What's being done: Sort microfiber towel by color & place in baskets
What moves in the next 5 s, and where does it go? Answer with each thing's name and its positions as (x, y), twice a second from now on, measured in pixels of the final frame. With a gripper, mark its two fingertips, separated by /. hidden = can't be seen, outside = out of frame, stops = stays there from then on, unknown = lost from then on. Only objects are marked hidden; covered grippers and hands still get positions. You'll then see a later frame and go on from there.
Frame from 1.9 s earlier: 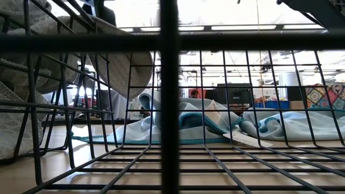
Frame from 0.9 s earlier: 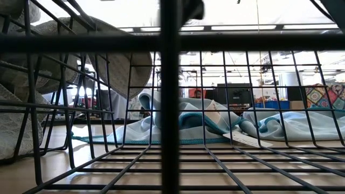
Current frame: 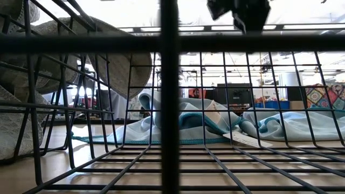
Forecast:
light blue towel with teal trim 1: (302, 126) (302, 126) (302, 126) (302, 126) (302, 127) (299, 124) (286, 112) (272, 100) (254, 52) (243, 12) (264, 12)
right gripper: (249, 54)/(253, 51) (279, 88)/(282, 85) (301, 116)/(296, 110) (304, 120)/(300, 118) (311, 128)/(305, 125) (306, 123)/(304, 121) (279, 94)/(280, 93) (252, 66)/(256, 65) outside outside outside

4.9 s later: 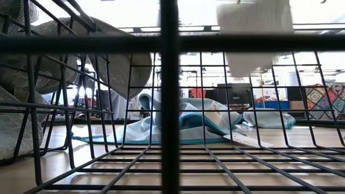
light blue towel with teal trim 1: (253, 8) (307, 30) (232, 127) stops
light blue towel with teal trim 2: (186, 116) (186, 116) hidden hidden hidden hidden hidden hidden hidden (164, 102) (158, 70)
light blue towel with teal trim 3: (151, 131) (151, 131) (151, 131) (151, 131) (151, 131) (151, 131) (151, 131) (147, 131) (132, 131) stops
right gripper: outside outside outside (215, 28)/(210, 23) (209, 68)/(212, 64) (205, 105)/(213, 100) (207, 121)/(215, 116) (202, 129)/(207, 127) (188, 123)/(192, 122) (173, 92)/(177, 92) (155, 32)/(159, 32)
left gripper: outside outside outside outside (123, 2)/(125, 1) (126, 6)/(129, 5) (127, 8)/(129, 6) (127, 8)/(129, 6) (127, 8)/(129, 6) (126, 8)/(128, 6) (122, 8)/(124, 6)

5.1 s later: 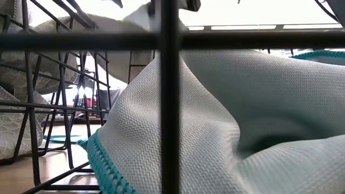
light blue towel with teal trim 1: (232, 127) (232, 127) (232, 127) (232, 127) (232, 127) (227, 133) (220, 141) (216, 145) stops
light blue towel with teal trim 2: (156, 62) (156, 19) (227, 11) (286, 7) (301, 18) (298, 31) (282, 47) (272, 57) stops
gray towel: (87, 54) (86, 38) (86, 41) stops
right gripper: (151, 19)/(155, 19) outside outside outside outside outside outside (195, 57)/(192, 53) (175, 96)/(183, 93) (170, 114)/(177, 112) (170, 123)/(176, 121)

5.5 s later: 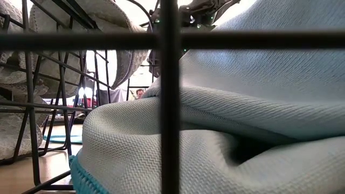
light blue towel with teal trim 3: (132, 131) (132, 131) (142, 98) (147, 52) (150, 12) (161, 5) (182, 3) hidden (214, 6) (219, 12) (223, 19)
right gripper: (170, 132)/(175, 130) (170, 132)/(174, 131) (162, 71)/(166, 71) (157, 16)/(162, 16) outside outside outside outside outside outside outside

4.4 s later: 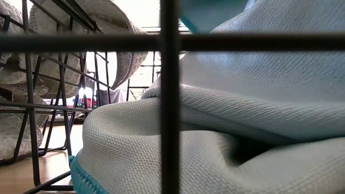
light blue towel with teal trim 2: (272, 57) (272, 61) (272, 65) (272, 78) stops
light blue towel with teal trim 3: (218, 11) (222, 18) (226, 24) (240, 38) stops

